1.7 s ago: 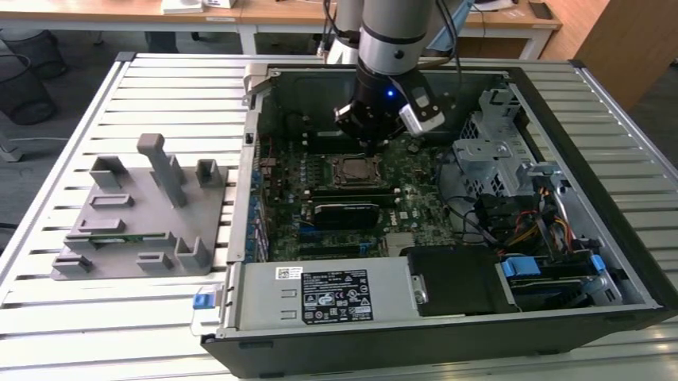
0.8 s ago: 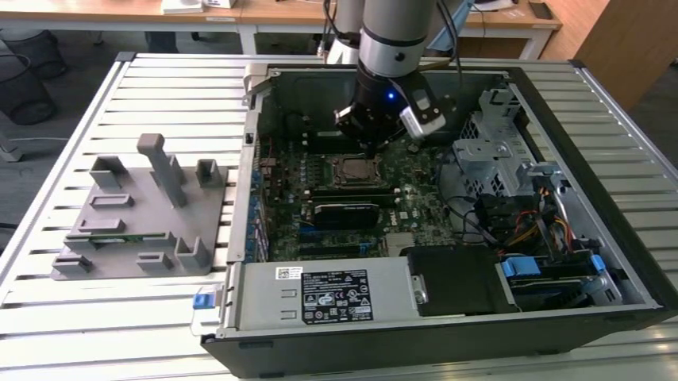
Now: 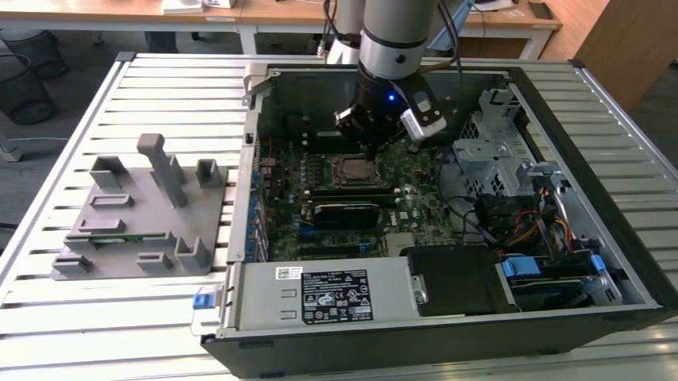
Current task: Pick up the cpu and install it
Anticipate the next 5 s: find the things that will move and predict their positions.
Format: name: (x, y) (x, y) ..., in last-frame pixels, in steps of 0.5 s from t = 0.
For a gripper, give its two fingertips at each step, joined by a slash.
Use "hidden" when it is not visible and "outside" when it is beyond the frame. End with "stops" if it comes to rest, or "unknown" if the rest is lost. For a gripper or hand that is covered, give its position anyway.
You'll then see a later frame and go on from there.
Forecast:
gripper: (368, 161)/(368, 161) (369, 162)/(368, 162) (370, 165)/(369, 165) (370, 168)/(370, 169) (369, 171)/(368, 171) (363, 175)/(362, 175) (355, 177)/(355, 177) (353, 179)/(353, 179) (349, 181)/(348, 181) (342, 182)/(342, 182) (341, 185)/(341, 185)

